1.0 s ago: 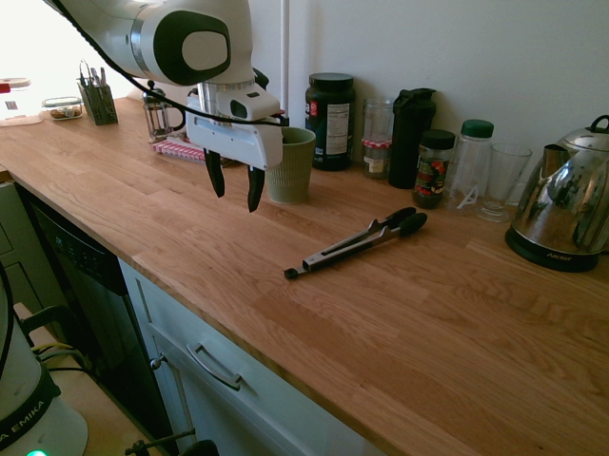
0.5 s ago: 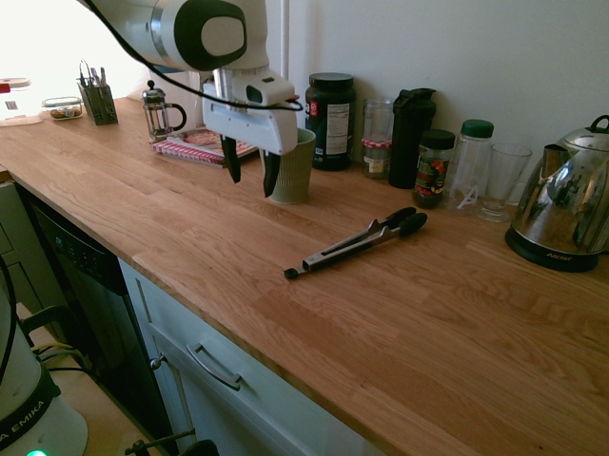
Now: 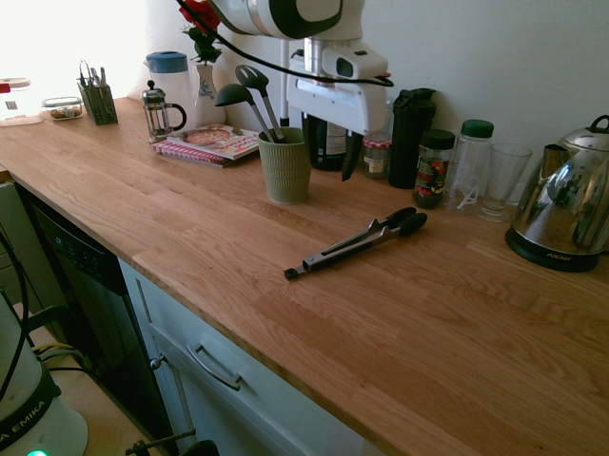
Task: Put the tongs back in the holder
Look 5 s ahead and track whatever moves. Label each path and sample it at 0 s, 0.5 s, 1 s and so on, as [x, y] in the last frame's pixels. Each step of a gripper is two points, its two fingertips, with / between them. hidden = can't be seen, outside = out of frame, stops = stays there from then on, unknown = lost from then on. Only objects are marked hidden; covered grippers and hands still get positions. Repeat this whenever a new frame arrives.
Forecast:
metal tongs with black tips: [366, 238] [366, 238] [366, 238] [366, 238] [363, 237] [357, 234] [354, 231] [342, 178] [320, 93] [308, 39] [306, 39]
gripper: [348, 175]/[318, 161] [383, 213]/[351, 196] [388, 227]/[358, 209] [389, 231]/[359, 213] [383, 228]/[366, 218] [378, 226]/[371, 221] [373, 221]/[373, 221] [351, 161]/[351, 161] [328, 82]/[328, 82] [302, 17]/[302, 17] [313, 30]/[312, 30]

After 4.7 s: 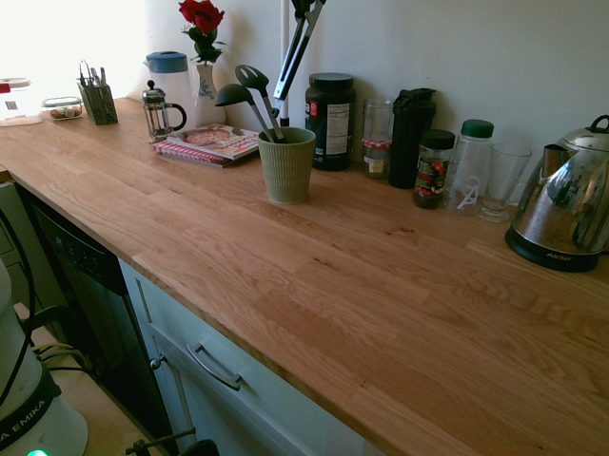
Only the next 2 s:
metal tongs with black tips: [304, 21] [306, 54] [308, 88] [310, 119] [310, 119]
gripper: [304, 12]/[304, 12] [318, 50]/[318, 50] [318, 94]/[318, 94] [316, 102]/[316, 102] [320, 105]/[308, 101]

